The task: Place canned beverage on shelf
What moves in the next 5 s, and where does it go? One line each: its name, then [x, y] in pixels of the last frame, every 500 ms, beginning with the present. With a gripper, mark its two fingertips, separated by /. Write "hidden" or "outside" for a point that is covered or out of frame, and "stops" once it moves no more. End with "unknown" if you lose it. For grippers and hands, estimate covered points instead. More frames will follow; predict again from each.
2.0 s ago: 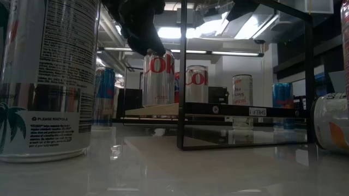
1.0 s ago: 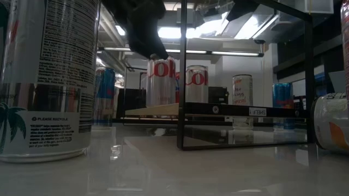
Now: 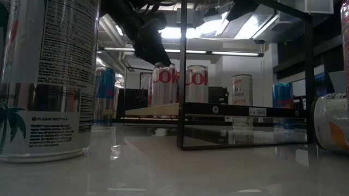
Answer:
robot's left gripper: [165, 68]/[169, 64] [167, 67]/[171, 63] [169, 64]/[174, 60] [169, 65]/[175, 58] [167, 53]/[173, 44] [156, 17]/[158, 0] [149, 11]/outside stops
robot's right gripper: [235, 2]/[228, 20] [235, 2]/[228, 20] [235, 2]/[228, 20] [235, 2]/[228, 20] [226, 10]/[226, 23] [227, 37]/[234, 44] [235, 61]/[243, 66] [234, 80]/[243, 83] [238, 87]/[246, 90] [235, 86]/[242, 89] [235, 86]/[241, 88]

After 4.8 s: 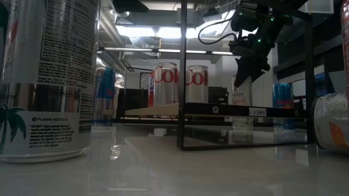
white Celsius Tropical Vibe can: [242, 101] [234, 88] [230, 71] [225, 59] [217, 72] [214, 74] stops
robot's right gripper: [236, 86]/[242, 88] [230, 75]/[234, 79] [226, 41]/[225, 50] [226, 34]/[221, 46] [215, 51]/[211, 58] [212, 57]/[208, 63] [212, 57]/[208, 63] [211, 57]/[208, 63] [213, 57]/[207, 65] [213, 56]/[207, 65] [214, 51]/[208, 61]

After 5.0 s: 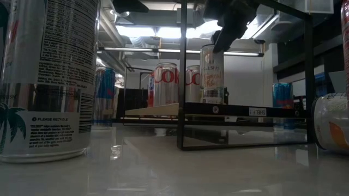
robot's left gripper: [149, 11]/outside [146, 17]/[151, 2] [114, 38]/[130, 36] [92, 56]/[112, 54] [91, 67]/[113, 67] [83, 75]/[105, 81] [82, 79]/[104, 86] [83, 80]/[104, 86] [85, 80]/[102, 85] [85, 80]/[102, 84] [87, 70]/[101, 72]
robot's right gripper: [214, 51]/[208, 61] [218, 33]/[212, 45] [220, 28]/[213, 41] stops

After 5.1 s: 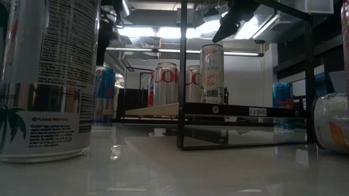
white Celsius Tropical Vibe can: hidden [116, 53] [138, 36] [161, 53] [167, 61] [168, 65] stops
robot's left gripper: [87, 67]/[100, 68] [106, 45]/[117, 39] [135, 25]/[141, 10] [161, 38]/[167, 23] [170, 49]/[175, 37] [169, 48]/[175, 38] [169, 48]/[175, 38] [169, 48]/[175, 37] [169, 48]/[177, 34] [166, 32]/[172, 13] [152, 7]/outside
robot's right gripper: [220, 29]/[214, 42] [220, 29]/[213, 42] [220, 29]/[213, 42] [220, 29]/[213, 42] [220, 29]/[213, 42] [220, 29]/[213, 42] [220, 29]/[213, 42] [220, 29]/[213, 42] [218, 27]/[212, 40] outside/[200, 17] outside

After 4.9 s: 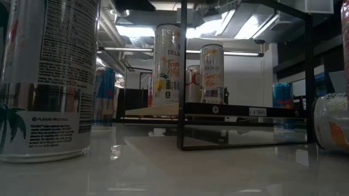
white Celsius Tropical Vibe can: [167, 65] [167, 65] [167, 65] [167, 65] [167, 65] [171, 59] [175, 52] [179, 53] [183, 60] [184, 64] [182, 64]
robot's left gripper: [156, 10]/outside [146, 2]/outside [146, 3]/outside [146, 3]/outside [146, 3]/outside [146, 3]/outside [146, 3]/outside [145, 1]/outside outside outside [154, 21]/[155, 2]
robot's right gripper: outside outside/[164, 3] [167, 11]/[158, 29] [166, 16]/[159, 32] [165, 35]/[158, 48] [163, 38]/[159, 47] [169, 28]/[166, 36] [172, 32]/[171, 39] [175, 36]/[174, 43] [175, 43]/[174, 49] [173, 42]/[172, 48]

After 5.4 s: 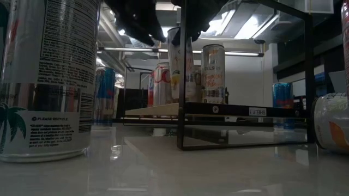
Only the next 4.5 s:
white Celsius Tropical Vibe can: [182, 64] [183, 67] [183, 67] [183, 69] [184, 72] stops
robot's left gripper: [155, 46]/[165, 42] [155, 60]/[167, 59] [155, 60]/[167, 59] [155, 60]/[167, 59] [155, 60]/[167, 59] [155, 60]/[167, 59] [156, 58]/[167, 57] [157, 56]/[168, 53] stops
robot's right gripper: [174, 42]/[173, 49] [174, 45]/[173, 51] [174, 45]/[173, 51] [173, 43]/[172, 50] [174, 39]/[173, 48] outside/[193, 9] [196, 7]/[189, 18] [184, 35]/[176, 42] [187, 38]/[178, 48] [187, 51]/[179, 58]

